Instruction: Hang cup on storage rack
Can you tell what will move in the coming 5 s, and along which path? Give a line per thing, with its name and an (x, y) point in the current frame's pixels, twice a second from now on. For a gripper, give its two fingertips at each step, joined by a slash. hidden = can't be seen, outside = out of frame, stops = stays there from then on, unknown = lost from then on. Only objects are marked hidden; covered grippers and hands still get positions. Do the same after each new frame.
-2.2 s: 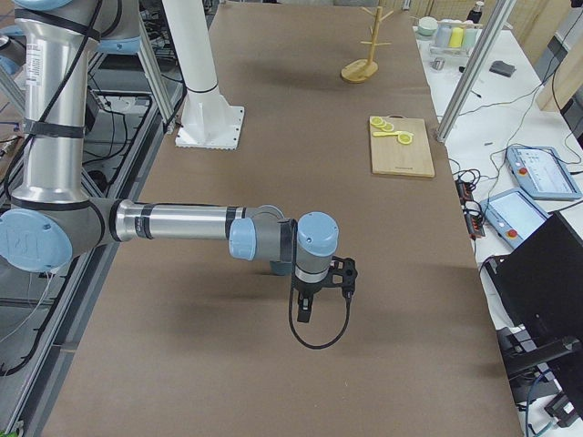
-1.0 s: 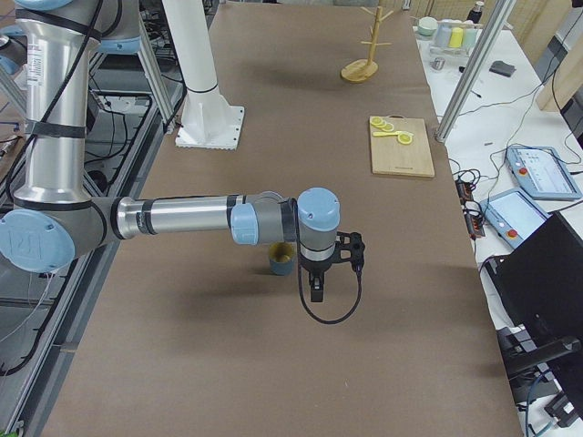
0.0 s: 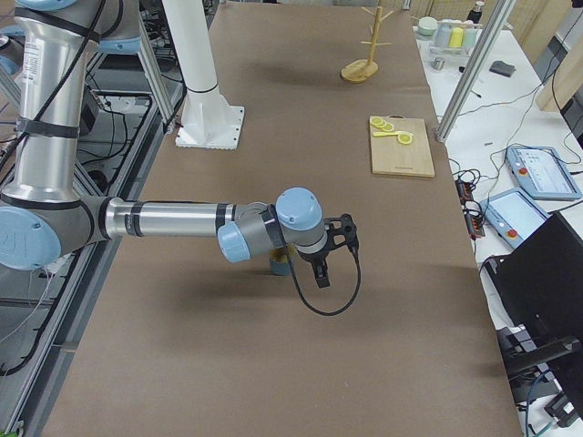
dark blue cup with yellow inside: (281, 259) (281, 259) (281, 259) (281, 259) (282, 257) (286, 248) (290, 239) (311, 204) (333, 168) (335, 138) (324, 117)
robot's right gripper: (318, 250)/(326, 281) (305, 245)/(310, 273) (285, 249)/(291, 274) (279, 250)/(286, 275) (280, 250)/(287, 272) (283, 259)/(284, 262) (294, 246)/(294, 247) (332, 216)/(332, 217) (344, 164)/(344, 164) (328, 130)/(328, 131) (316, 118)/(315, 119)

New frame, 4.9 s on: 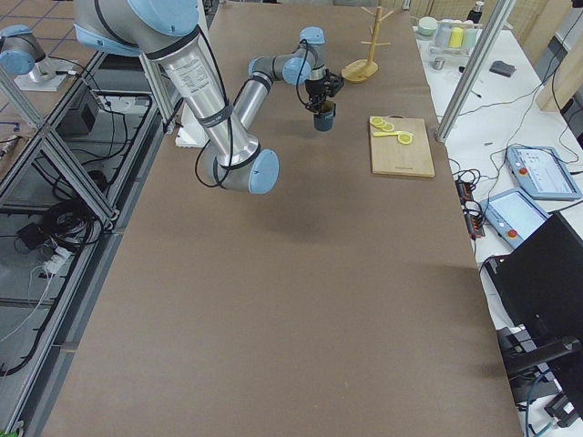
robot's left gripper: outside outside outside outside outside outside outside (336, 27)/(324, 30) (334, 66)/(321, 71) (331, 96)/(317, 101) (331, 111)/(317, 115)
robot's right gripper: (317, 119)/(317, 120) (311, 118)/(310, 119) (312, 117)/(308, 122) (320, 100)/(312, 114) (337, 116)/(331, 132) (349, 160)/(349, 179) (345, 218)/(350, 243) (325, 269)/(330, 300) (307, 289)/(310, 321) stops

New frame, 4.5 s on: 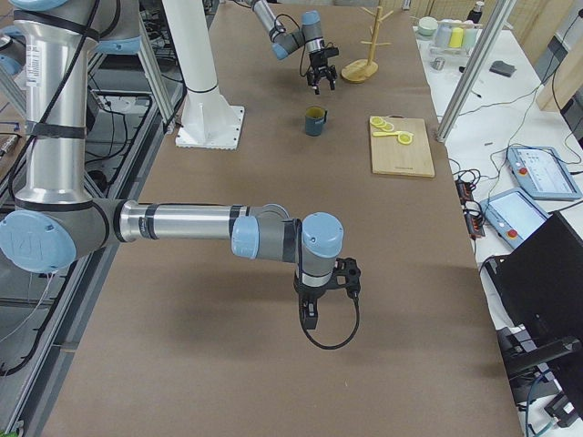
dark blue cup with yellow inside: (315, 121) (315, 121) (315, 121) (312, 123) (312, 122) (312, 119) (315, 114) (328, 105) (341, 97) (353, 86) (365, 74)
robot's left gripper: (331, 96)/(317, 100) (331, 111)/(317, 114) (332, 117)/(319, 121) (328, 120)/(316, 123) (325, 122)/(316, 124) (320, 122)/(319, 123) (321, 120)/(320, 120) (333, 111)/(333, 111) (341, 105)/(341, 105) (349, 99)/(349, 98) (357, 89)/(358, 88)

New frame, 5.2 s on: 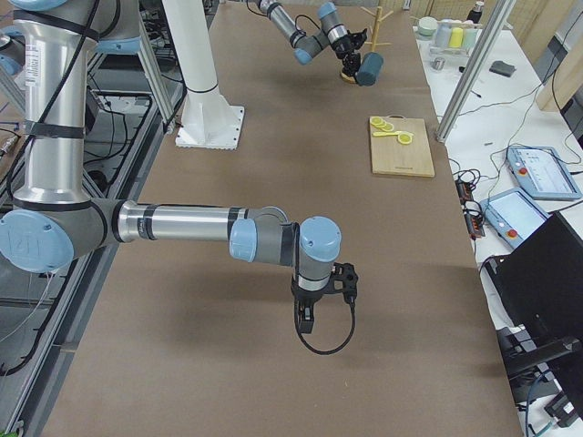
dark blue cup with yellow inside: (369, 69) (374, 57) (379, 45) (384, 34) (385, 30) stops
robot's left gripper: (359, 85)/(359, 85) (365, 73)/(366, 72) (376, 58)/(377, 58) (374, 51)/(374, 50) (375, 47)/(375, 46) (375, 41)/(375, 40) (372, 42)/(373, 41) (372, 42)/(373, 41) (372, 42)/(373, 41) (372, 42)/(373, 41) (366, 46)/(375, 34)

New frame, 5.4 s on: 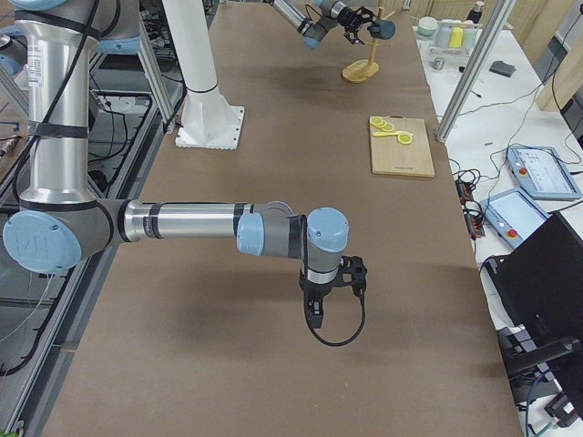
robot's left gripper: (363, 47)/(375, 30) (362, 45)/(374, 27) (361, 43)/(373, 25) (357, 35)/(369, 17) (349, 24)/(360, 3) (343, 27)/(350, 6) (342, 30)/(343, 11) (345, 30)/(338, 22) (349, 30)/(338, 31) (354, 22)/(343, 31) (356, 13)/(345, 24)

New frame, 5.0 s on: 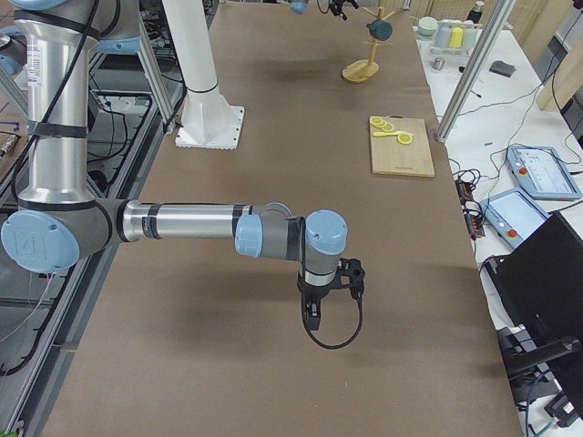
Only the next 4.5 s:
robot's left gripper: (356, 12)/(345, 23) (355, 10)/(345, 21) (357, 4)/(347, 15) (356, 0)/(349, 12) outside/(345, 11) outside/(338, 8) (333, 1)/(330, 10) outside/(328, 7) stops

